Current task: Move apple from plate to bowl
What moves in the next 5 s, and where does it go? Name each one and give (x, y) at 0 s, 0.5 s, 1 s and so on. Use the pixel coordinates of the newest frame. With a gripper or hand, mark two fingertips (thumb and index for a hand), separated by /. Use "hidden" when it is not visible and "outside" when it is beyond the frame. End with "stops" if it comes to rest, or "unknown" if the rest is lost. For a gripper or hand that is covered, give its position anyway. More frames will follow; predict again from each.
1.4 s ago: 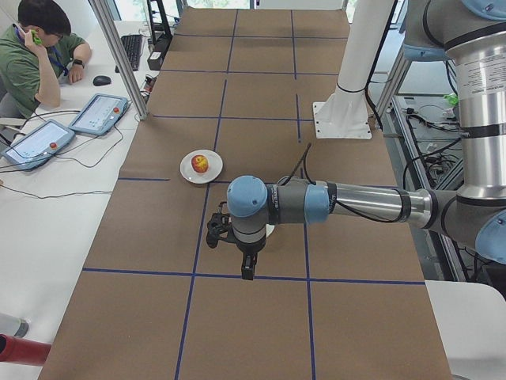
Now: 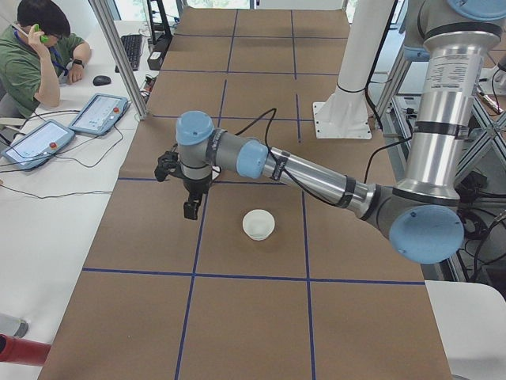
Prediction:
red-yellow apple: hidden (200, 164) (200, 164) (200, 164) (200, 164) (200, 164) (199, 163) (203, 169) (218, 184) (233, 200) (246, 211)
robot gripper: (190, 219)/(192, 211) (190, 179)/(192, 172) (193, 167)/(194, 158) (197, 170)/(198, 160) (202, 173)/(203, 161) (201, 172)/(202, 161) (199, 171)/(199, 160) (203, 177)/(204, 166) (219, 194)/(220, 182) (234, 211)/(236, 197) (248, 222)/(249, 208)
human hand on the left: (41, 36)/(36, 27) (42, 36)/(33, 30) (45, 38)/(37, 32) (49, 40)/(46, 34) (53, 42)/(54, 36) (56, 49)/(59, 46) (55, 48)/(59, 46) (54, 43)/(56, 40) (53, 42)/(53, 38) stops

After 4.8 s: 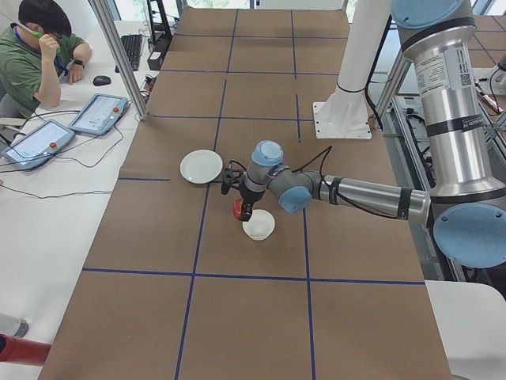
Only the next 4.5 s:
red-yellow apple: (242, 209) (252, 213) (258, 217) (259, 220) (260, 222) (260, 224) (260, 225) (260, 226) hidden hidden
robot gripper: (244, 221)/(245, 207) (254, 225)/(255, 211) (260, 228)/(261, 215) (261, 230)/(261, 217) (261, 233)/(262, 219) (256, 242)/(257, 229) (249, 257)/(250, 244) (241, 271)/(242, 259) (242, 281)/(245, 269) (247, 287)/(251, 275)
human hand on the left: (52, 41)/(49, 36) (53, 43)/(51, 38) (53, 44)/(52, 38) (53, 43)/(50, 37) (52, 42)/(48, 36) (48, 41)/(44, 35) (43, 39)/(37, 33) (38, 38)/(31, 32) stops

